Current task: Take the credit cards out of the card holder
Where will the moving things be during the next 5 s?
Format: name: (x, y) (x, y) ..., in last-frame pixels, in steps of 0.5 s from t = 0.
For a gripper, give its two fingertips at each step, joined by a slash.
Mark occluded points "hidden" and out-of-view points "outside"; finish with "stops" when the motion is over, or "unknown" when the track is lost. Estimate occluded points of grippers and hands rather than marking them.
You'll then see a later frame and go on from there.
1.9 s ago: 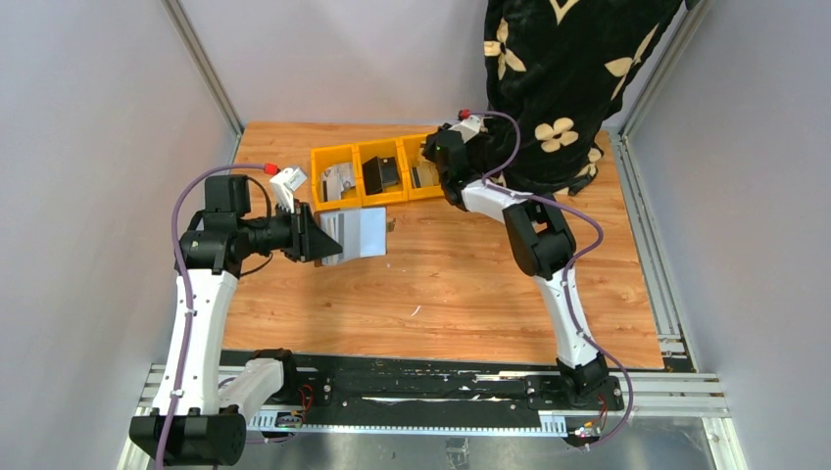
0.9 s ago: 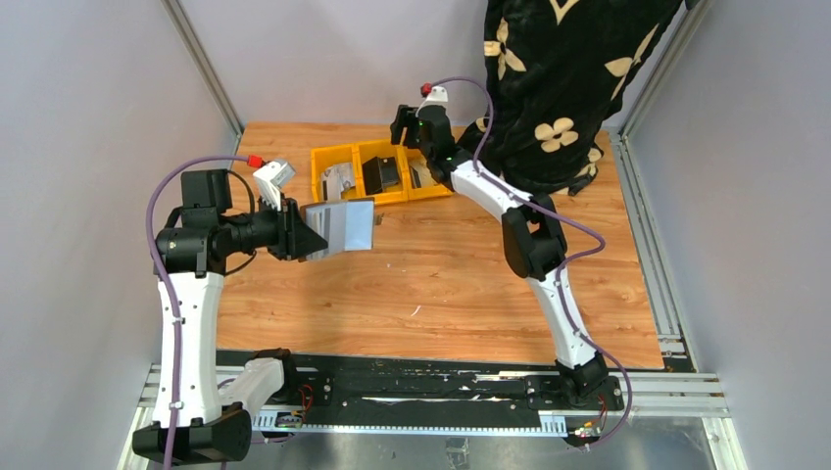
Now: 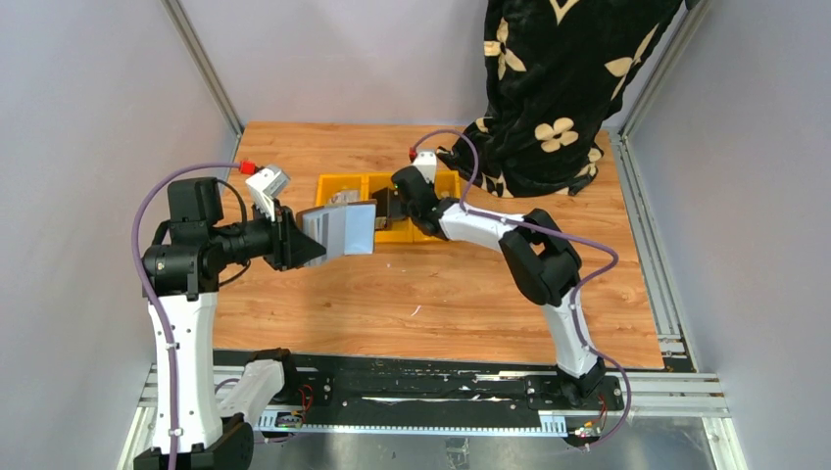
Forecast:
brown card holder with clear sleeves: (336, 231) (344, 244) (352, 258) (355, 262) (356, 264) (354, 261) (355, 262) (355, 266) (356, 268) (359, 266) (357, 260)
yellow three-compartment bin: (387, 208) (424, 235) stops
robot's left gripper: (321, 245)/(326, 249) (329, 259)/(333, 262) (337, 271)/(340, 275) (342, 276)/(343, 280) (341, 274)/(343, 278) (340, 272)/(342, 276) (341, 274)/(342, 278) (341, 275)/(343, 280) (338, 271)/(342, 280) (339, 272)/(341, 279) (333, 263)/(335, 266)
robot's right gripper: (408, 198)/(417, 198) (443, 226)/(452, 227) (419, 192)/(447, 191) (394, 195)/(403, 185) (375, 251)/(376, 239) (370, 263)/(377, 245) (376, 254)/(381, 221) (369, 252)/(369, 251) stops

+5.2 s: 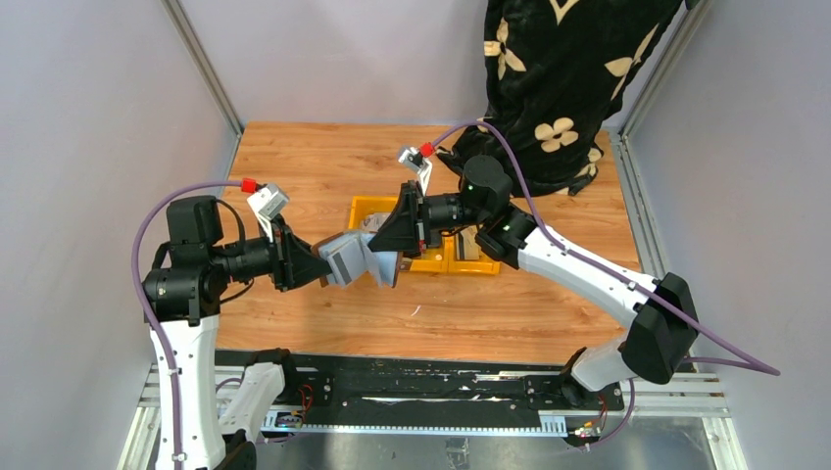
brown card holder with clear sleeves: (356, 258) (351, 265) (348, 263) (343, 272) (342, 274) (323, 270) (330, 280) (336, 283) (339, 288) (346, 288) (350, 285)
silver-white credit card: hidden hidden hidden hidden hidden (303, 267) (313, 279) (320, 282) (325, 288) (331, 288) (335, 285)
robot's left gripper: (332, 261)/(335, 266) (337, 267)/(341, 279) (328, 262)/(331, 265) (333, 251)/(341, 263) (339, 267)/(340, 269) (309, 256)/(312, 258) (328, 270)/(329, 273) (333, 272)/(334, 274) (337, 277)/(338, 279) (340, 280)/(344, 289) (343, 288)/(344, 292)
robot's right gripper: (365, 249)/(365, 248) (356, 254)/(356, 253) (356, 253)/(356, 252) (353, 270)/(352, 269) (369, 249)/(359, 235) (357, 238)/(361, 214) (344, 268)/(343, 244) (347, 279)/(343, 268) (351, 288)/(350, 287) (364, 291)/(363, 290) (366, 286)/(366, 285)

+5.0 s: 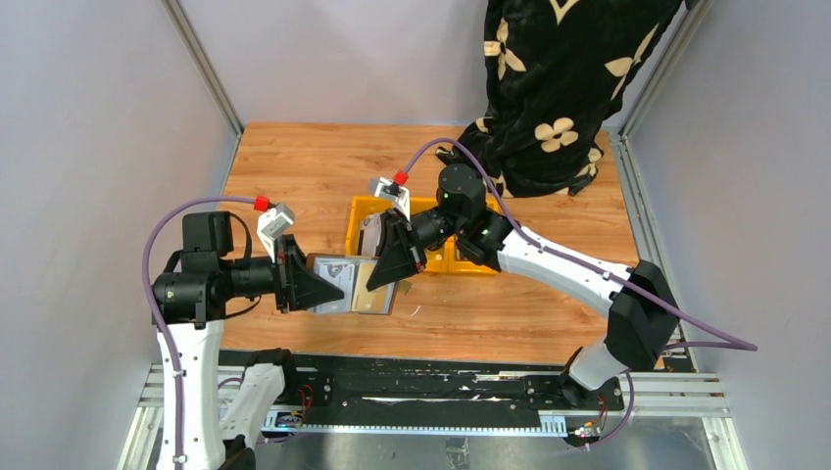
brown card holder with clear sleeves: (351, 284) (348, 275) (343, 264) (340, 263) (340, 261) (339, 260) (342, 264) stops
silver-white credit card: (335, 284) (332, 274) (328, 262) (326, 262) (326, 260) (325, 260) (328, 266) (333, 268) stops
robot's left gripper: (343, 289)/(344, 292) (340, 280)/(341, 282) (337, 267)/(338, 269) (336, 268)/(338, 270) (337, 266)/(338, 268) (336, 265)/(340, 272) (341, 272)/(342, 275) stops
robot's right gripper: (366, 286)/(365, 285) (373, 243)/(376, 227) (350, 249)/(354, 239) (340, 256)/(341, 252) (342, 262)/(344, 258) (336, 257)/(336, 257) (345, 261)/(345, 261) (355, 264)/(355, 264) (350, 263)/(350, 262) (356, 264)/(356, 264) (350, 269)/(350, 269)

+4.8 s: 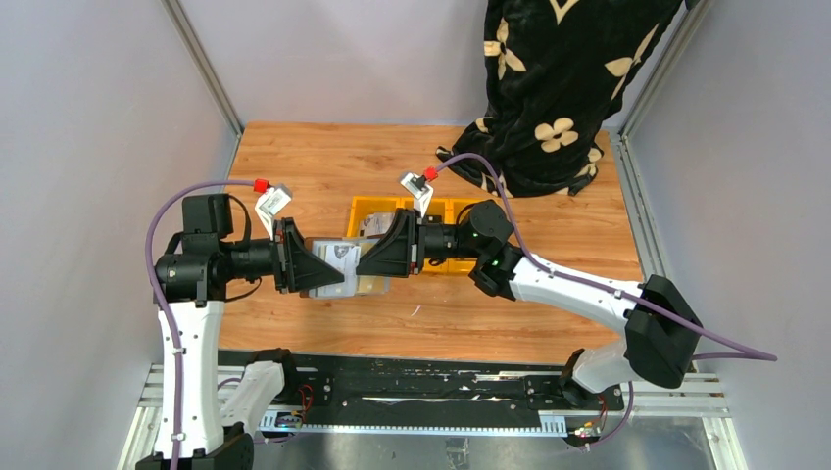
brown card holder with clear sleeves: (345, 267) (345, 271) (346, 271) (346, 269) (342, 265) (336, 259) (329, 253) (323, 248) (332, 251) (328, 226) (328, 210)
silver-white credit card: (338, 269) (339, 271) (346, 273) (350, 271) (354, 268) (362, 256) (370, 242) (377, 229) stops
robot's left gripper: (344, 275)/(344, 277) (343, 274)/(345, 283) (344, 275)/(344, 282) (344, 274)/(344, 277) (342, 268)/(343, 271) (331, 254)/(333, 256) (314, 249)/(318, 251) (317, 251)/(320, 253) (328, 259)/(330, 262) (325, 228)/(328, 230) (324, 208)/(326, 210)
robot's right gripper: (355, 269)/(354, 266) (350, 271)/(350, 271) (358, 271)/(358, 271) (363, 272)/(363, 271) (355, 267)/(355, 267) (398, 248)/(398, 248) (388, 220)/(388, 220) (369, 225)/(369, 225) (364, 212)/(384, 207) (394, 225)/(402, 219) (372, 229)/(365, 219)

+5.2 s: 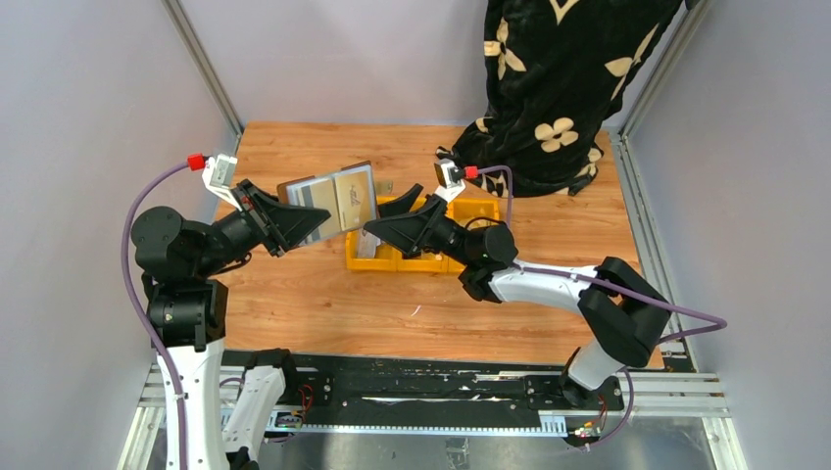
brown card holder with clear sleeves: (327, 204) (332, 229) (337, 259) (337, 275) (333, 272) (334, 270) (347, 271) (361, 273) (367, 286) (373, 296) (373, 288)
robot's left gripper: (326, 209)/(328, 211) (319, 211)/(336, 228) (318, 231)/(339, 263) (342, 259)/(344, 266) (337, 249)/(338, 250) (336, 245)/(337, 246) (336, 233)/(337, 234) (340, 250)/(345, 266) (348, 278)/(349, 289) (352, 289)/(352, 290) (350, 276)/(350, 276)
robot's right gripper: (365, 223)/(357, 212) (351, 217)/(351, 217) (356, 254)/(355, 254) (353, 276)/(353, 276) (350, 274)/(348, 258) (351, 246)/(343, 239) (348, 247)/(348, 247) (351, 261)/(351, 260) (358, 285)/(358, 284) (361, 291)/(361, 290) (369, 291)/(367, 279)

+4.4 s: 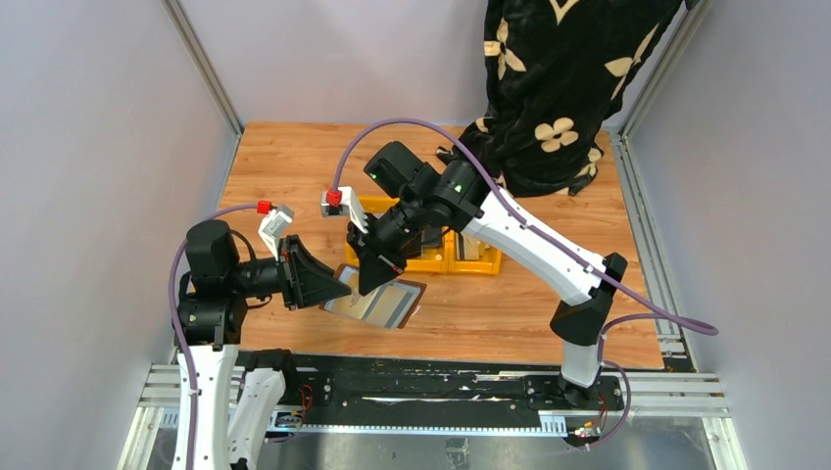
brown card holder with clear sleeves: (373, 297) (373, 290) (371, 281) (365, 281) (364, 288) (361, 282) (356, 266) (353, 262) stops
robot's left gripper: (350, 286)/(351, 289) (351, 283)/(351, 283) (349, 273)/(351, 291) (353, 282)/(353, 295) (353, 294)/(353, 300) (353, 288)/(353, 289) (351, 268)/(352, 269) (350, 266)/(351, 267) (350, 264)/(350, 265) (349, 263)/(350, 268) (351, 271)/(352, 276)
robot's right gripper: (360, 291)/(360, 290) (358, 295)/(357, 281) (373, 271)/(373, 270) (367, 281)/(367, 280) (366, 280)/(366, 279) (376, 253)/(378, 240) (371, 255)/(374, 244) (361, 262)/(363, 255) (353, 259)/(354, 257) (348, 255)/(348, 255) (354, 260)/(354, 260)

